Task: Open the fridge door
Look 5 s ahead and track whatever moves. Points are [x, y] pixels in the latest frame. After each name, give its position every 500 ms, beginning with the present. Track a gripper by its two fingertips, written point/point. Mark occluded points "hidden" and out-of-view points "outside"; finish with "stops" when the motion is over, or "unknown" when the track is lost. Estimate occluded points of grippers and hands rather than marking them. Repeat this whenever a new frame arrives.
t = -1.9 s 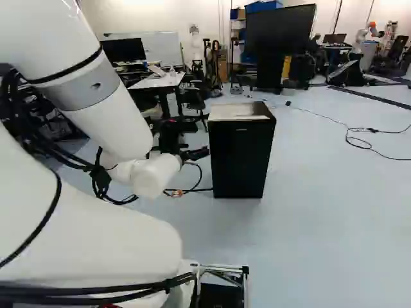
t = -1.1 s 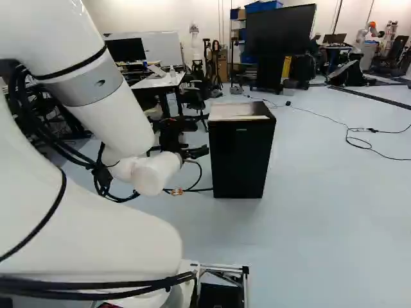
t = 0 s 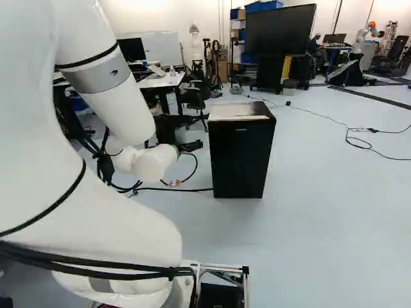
black gripper with orange fingertips: [178, 130]/[203, 142] [177, 126]/[201, 138] [177, 124]/[200, 135] [178, 123]/[199, 133] [180, 123]/[200, 134] [183, 125]/[202, 135] [186, 126]/[205, 136] [189, 125]/[207, 135] [193, 123]/[211, 132] [194, 123]/[212, 132] [196, 123]/[214, 132]

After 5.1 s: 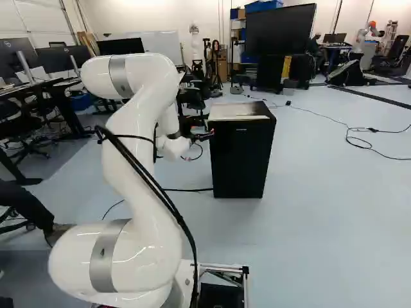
black gripper with orange fingertips: [196, 123]/[214, 132] [197, 123]/[214, 132] [197, 124]/[214, 133] [198, 124]/[214, 133] [200, 125]/[215, 134] [202, 125]/[217, 134] [205, 124]/[219, 134] [206, 123]/[221, 134] stops

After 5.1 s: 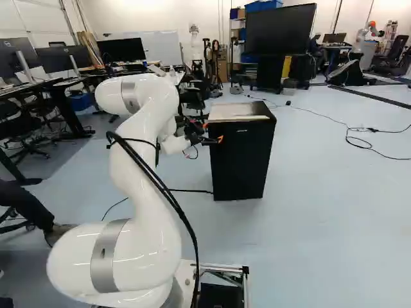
black mini fridge door: [240, 160] [241, 162] [242, 165] [243, 168] [245, 171] [249, 175] [252, 177] stops
black gripper with orange fingertips: [208, 124]/[223, 136] [209, 128]/[223, 139] [210, 131]/[225, 143] [213, 136]/[227, 148] [218, 141]/[231, 154] [225, 147]/[238, 161] [235, 153]/[247, 169] [238, 157]/[250, 174] [230, 158]/[244, 174] [221, 151]/[235, 166] [222, 145]/[235, 159]

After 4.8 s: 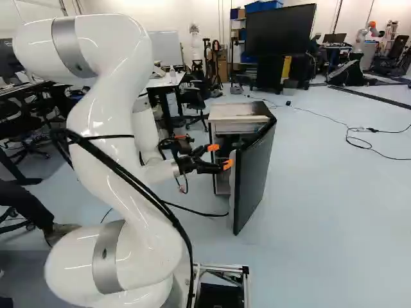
black mini fridge door: [253, 178] [253, 178] [253, 178] [257, 180] [263, 182] [271, 183] [279, 184] [287, 182] [291, 182] stops
black gripper with orange fingertips: [220, 146]/[233, 160] [226, 142]/[238, 157] [238, 144]/[248, 162] [252, 148]/[258, 167] [265, 149]/[267, 171] [279, 149]/[278, 173] [292, 152]/[288, 177] [305, 154]/[297, 179] [311, 153]/[302, 179] [315, 153]/[306, 178] [300, 149]/[299, 173]

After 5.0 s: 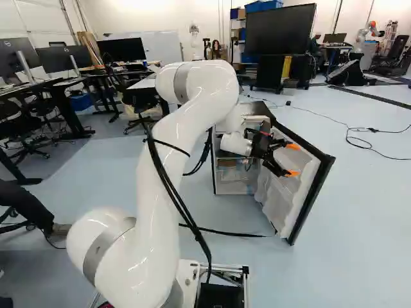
black gripper with orange fingertips: [300, 149]/[299, 173] [280, 144]/[287, 166] [267, 143]/[277, 162] [254, 142]/[268, 158] [241, 141]/[258, 155] [232, 138]/[252, 149] [223, 135]/[246, 143] [211, 135]/[235, 144] [199, 134]/[225, 146] [187, 134]/[215, 147] [183, 135]/[210, 148]

